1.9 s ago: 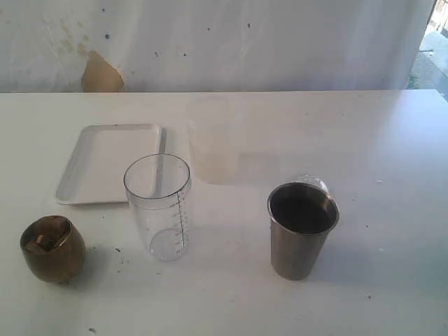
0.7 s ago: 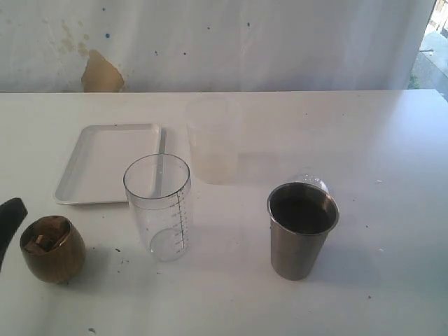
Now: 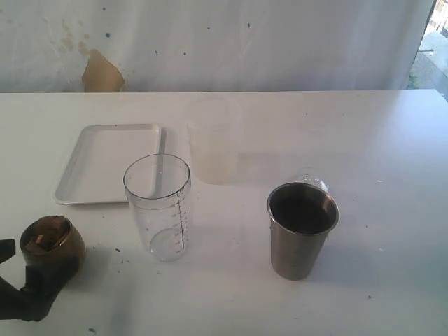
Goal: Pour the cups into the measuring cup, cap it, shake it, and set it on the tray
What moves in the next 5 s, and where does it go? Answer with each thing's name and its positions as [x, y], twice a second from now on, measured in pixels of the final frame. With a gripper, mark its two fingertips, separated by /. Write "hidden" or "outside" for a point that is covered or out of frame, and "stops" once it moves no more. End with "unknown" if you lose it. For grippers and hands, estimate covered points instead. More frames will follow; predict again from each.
wooden cup: [53, 250] [53, 250] [53, 250] [54, 249] [56, 247] [57, 246] [62, 240] [66, 236] [73, 234] [75, 169] [91, 124]
brown blocks and gold coins: [48, 242] [48, 242] [48, 242] [49, 241] [51, 240] [53, 238] [56, 233] [62, 229] [70, 227] [71, 161] [87, 115]
robot's left gripper: [28, 247]/[86, 264] [33, 248]/[90, 261] [49, 254]/[103, 271] [54, 241]/[108, 254] [55, 243]/[108, 254] [59, 229]/[112, 242] [69, 234]/[117, 249] [80, 234]/[117, 247] [89, 231]/[125, 248] [88, 177]/[125, 188] [110, 120]/[144, 135]

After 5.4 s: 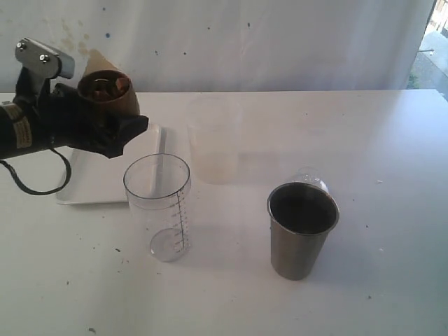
wooden cup: [110, 99] [125, 100] [132, 107] [135, 113] [138, 117] [140, 118] [139, 120] [139, 120] [141, 118] stops
brown blocks and gold coins: [107, 90] [127, 94] [135, 107] [138, 114] [140, 120] [142, 124] [142, 131] [143, 137] [144, 139] [143, 149] [167, 235]
robot's left gripper: [122, 102]/[157, 122] [135, 89]/[164, 127] [147, 87]/[168, 135] [153, 87]/[167, 140] [156, 86]/[165, 141] [165, 82]/[167, 137] [170, 80]/[168, 134] [169, 83]/[161, 133] [172, 80]/[162, 126] [174, 79]/[162, 123] [175, 80]/[161, 122]

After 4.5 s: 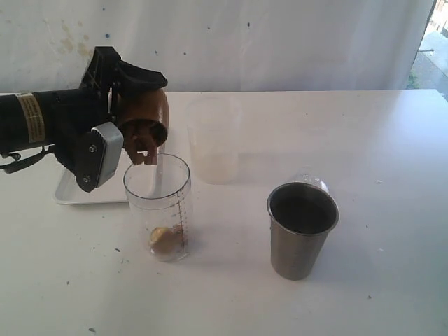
wooden cup: [142, 117] [142, 117] [145, 116] [145, 111] [145, 106] [143, 98] [81, 71] hidden [6, 155] [12, 159] [16, 164]
brown blocks and gold coins: [143, 149] [167, 235] stops
robot's left gripper: [174, 79]/[162, 123] [175, 80]/[161, 122] [180, 79]/[166, 119] [187, 86]/[169, 120] [178, 71]/[171, 119] [166, 64]/[178, 123] [113, 49]/[154, 76] outside/[43, 90] [4, 155]/[46, 148] [19, 166]/[59, 162] [16, 164]/[68, 160]

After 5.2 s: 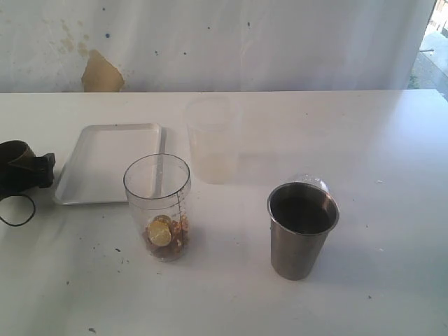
robot's left gripper: [16, 163]/[69, 159] outside/[50, 115] outside outside outside outside outside outside outside stops

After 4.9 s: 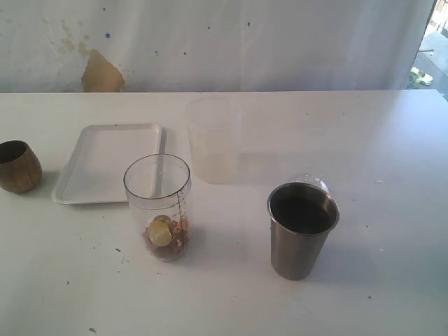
robot's right gripper: outside outside outside outside outside [339, 227]/[405, 187] [297, 264]/[348, 220] [285, 258]/[332, 221] [275, 247]/[318, 215] [267, 247]/[308, 216] [264, 252]/[302, 221]

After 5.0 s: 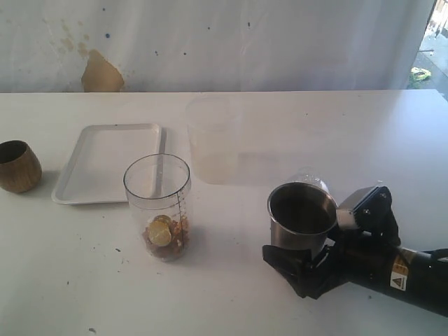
steel cup: [301, 230] [300, 229] [300, 229] [300, 229] [300, 229] [297, 222] [295, 214] [242, 153] [218, 112] [208, 103] [200, 112]
robot's right gripper: [264, 252]/[302, 221] [255, 257]/[292, 220] [258, 251]/[298, 215] [259, 246]/[299, 210] [259, 244]/[299, 207] [264, 239]/[293, 214] [259, 230]/[287, 199] [209, 170]/[242, 137] [191, 130]/[225, 99] [185, 121]/[218, 89] [177, 135]/[207, 99]

